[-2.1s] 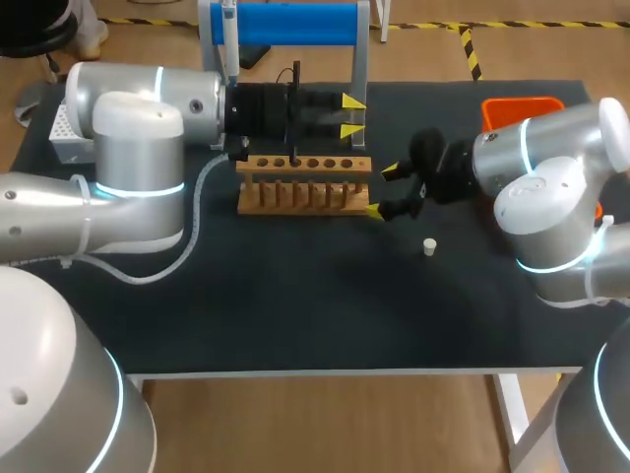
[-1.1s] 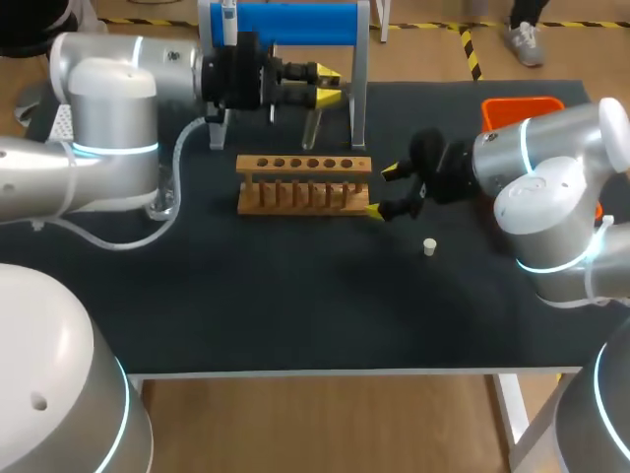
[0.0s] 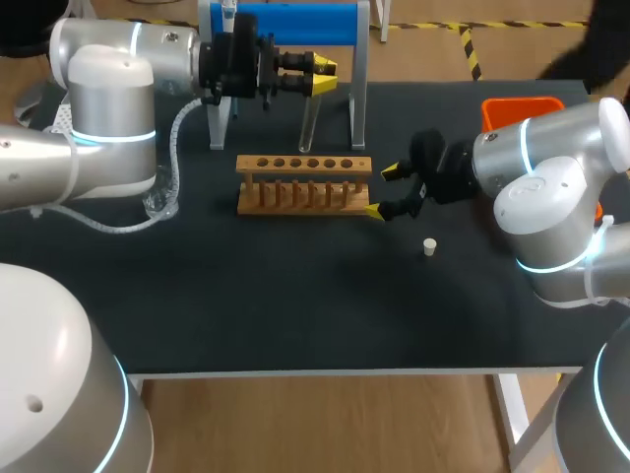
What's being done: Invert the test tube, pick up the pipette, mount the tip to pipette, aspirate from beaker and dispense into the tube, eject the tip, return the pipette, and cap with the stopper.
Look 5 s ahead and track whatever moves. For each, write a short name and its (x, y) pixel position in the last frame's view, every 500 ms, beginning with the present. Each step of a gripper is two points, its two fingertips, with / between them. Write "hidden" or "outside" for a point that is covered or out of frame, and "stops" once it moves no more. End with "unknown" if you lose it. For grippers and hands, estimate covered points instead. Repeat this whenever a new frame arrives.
clear glass test tube: (313, 105) (315, 107) (316, 110) (315, 113) (314, 116) (313, 119) (313, 121) (314, 122) (313, 127) (312, 131) (312, 134)
robot's left gripper: (337, 69)/(337, 78) (335, 64)/(336, 72) (335, 61)/(336, 68) (331, 69)/(332, 76) (330, 72)/(331, 80) (328, 77)/(329, 84) (330, 84)/(331, 91) (331, 88)/(332, 95) (328, 90)/(330, 97) (327, 94)/(329, 101) (327, 97)/(329, 104)

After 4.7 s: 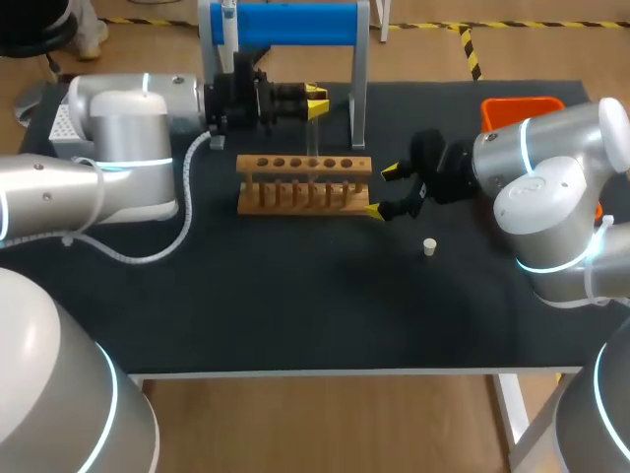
clear glass test tube: (312, 132) (312, 136) (312, 139) (312, 143) (312, 146) (312, 151) stops
robot's left gripper: (327, 94)/(329, 101) (327, 98)/(329, 105) (326, 103)/(327, 110) (325, 107)/(327, 114) (325, 112)/(327, 119) (326, 113)/(328, 123) (315, 93)/(316, 122) (251, 86)/(255, 114) (241, 91)/(247, 119) (185, 100)/(201, 123) (116, 112)/(142, 132)

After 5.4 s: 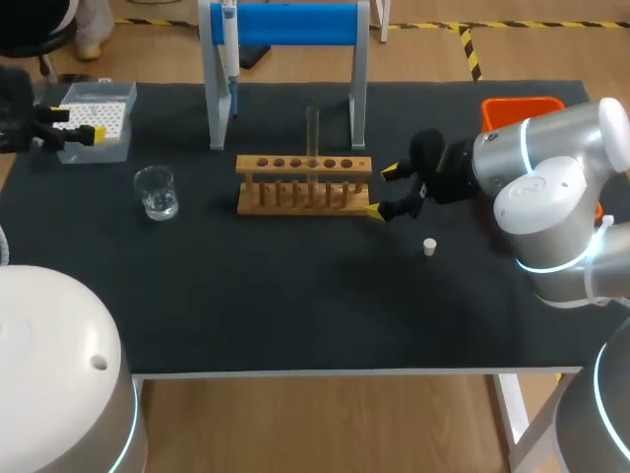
robot's left gripper: (72, 114)/(104, 129) (71, 115)/(103, 130) (52, 118)/(89, 130) (40, 112)/(81, 118) (50, 109)/(93, 115) (56, 110)/(100, 114) (70, 109)/(100, 110) (81, 108)/(101, 109) (85, 106)/(102, 107) stops

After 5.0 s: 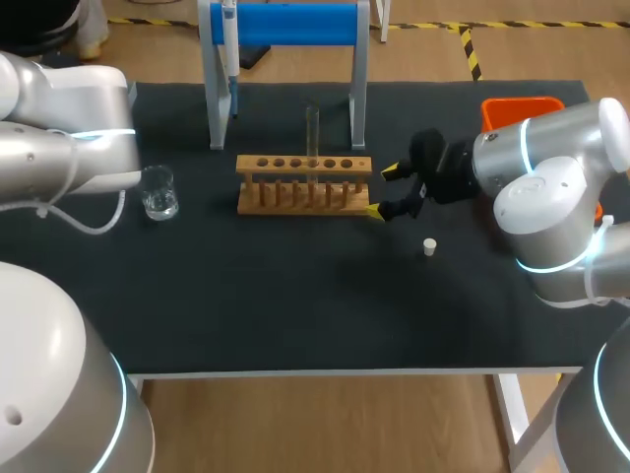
robot's left gripper: (86, 106)/(100, 107) (86, 108)/(100, 108) (87, 109)/(100, 109) (87, 108)/(100, 109) (92, 108)/(95, 109) (92, 107)/(95, 107) (87, 93)/(90, 94) (81, 69)/(85, 70) (108, 66)/(112, 67) (99, 75)/(102, 77) (107, 76)/(109, 78)

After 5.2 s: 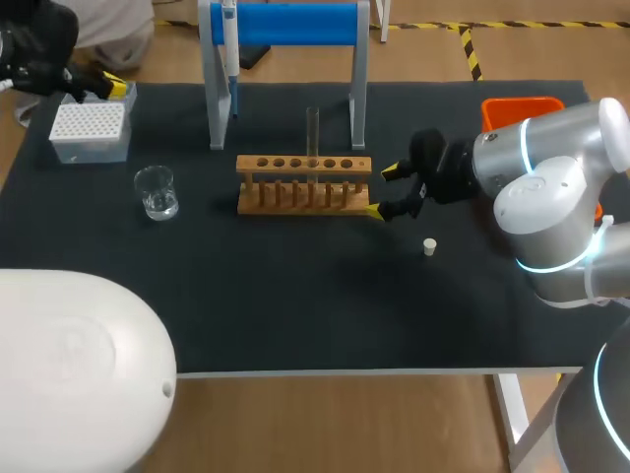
blue pipette tip: (124, 105) (157, 112) (179, 115) (212, 120) (285, 126) (316, 132) (322, 133) stops
robot's left gripper: (124, 87)/(126, 89) (164, 91)/(166, 94) (177, 94)/(178, 97) (212, 100)/(212, 103) (293, 105)/(294, 108) (328, 112)/(329, 115) stops
robot's right gripper: (365, 211)/(380, 179) (365, 211)/(380, 179) (365, 211)/(380, 179) (365, 211)/(380, 179) (365, 211)/(380, 179) (365, 211)/(380, 179) (365, 211)/(380, 179) (373, 198)/(387, 166) (399, 188)/(403, 153) (426, 195)/(416, 152) (398, 180)/(387, 135)

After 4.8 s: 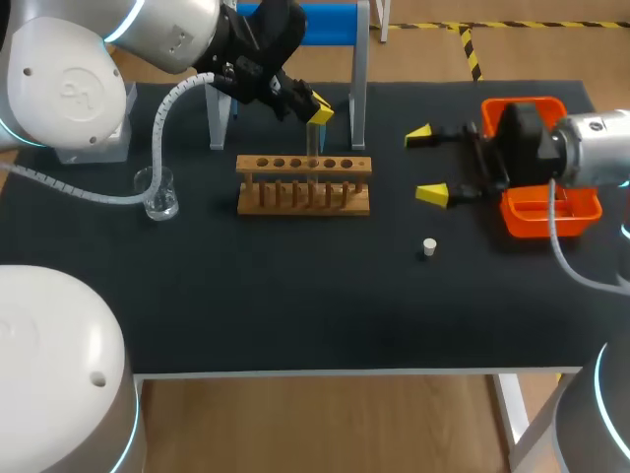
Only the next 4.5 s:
blue pipette tip: (322, 133) (322, 133) (322, 133) (322, 133) (322, 133) (322, 133) (322, 133) (344, 143) (381, 159) (410, 169)
robot's left gripper: (329, 112)/(330, 114) (329, 112)/(330, 114) (329, 112)/(330, 114) (329, 112)/(330, 114) (329, 112)/(330, 114) (329, 112)/(330, 114) (329, 111)/(330, 114) (327, 108)/(332, 117) (321, 95)/(340, 131) (320, 94)/(340, 133)
robot's right gripper: (414, 190)/(402, 145) (369, 161)/(361, 120) (341, 159)/(335, 118) (324, 155)/(318, 113) (312, 148)/(306, 112) (306, 140)/(303, 121) (306, 138)/(303, 124) (307, 132)/(307, 129) (351, 153)/(350, 150) (401, 175)/(400, 173)

